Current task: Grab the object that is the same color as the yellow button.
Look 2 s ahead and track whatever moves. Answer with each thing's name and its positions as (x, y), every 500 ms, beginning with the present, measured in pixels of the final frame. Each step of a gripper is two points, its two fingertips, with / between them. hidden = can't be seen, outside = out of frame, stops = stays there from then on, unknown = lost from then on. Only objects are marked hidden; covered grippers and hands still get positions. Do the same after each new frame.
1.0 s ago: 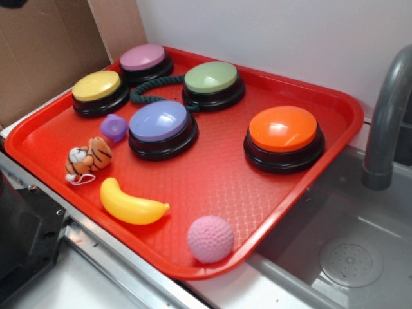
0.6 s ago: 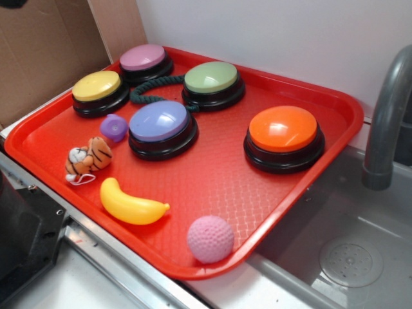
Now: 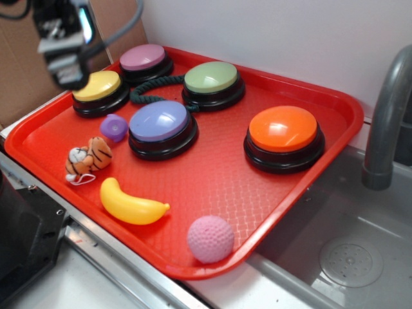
yellow toy banana: (131, 205) (132, 204) (136, 200) (140, 195) (145, 190)
robot's right gripper: (87, 38)/(84, 71) (132, 116)/(92, 155) (162, 164)/(116, 199) (168, 195)/(128, 228) (173, 187)/(139, 217)

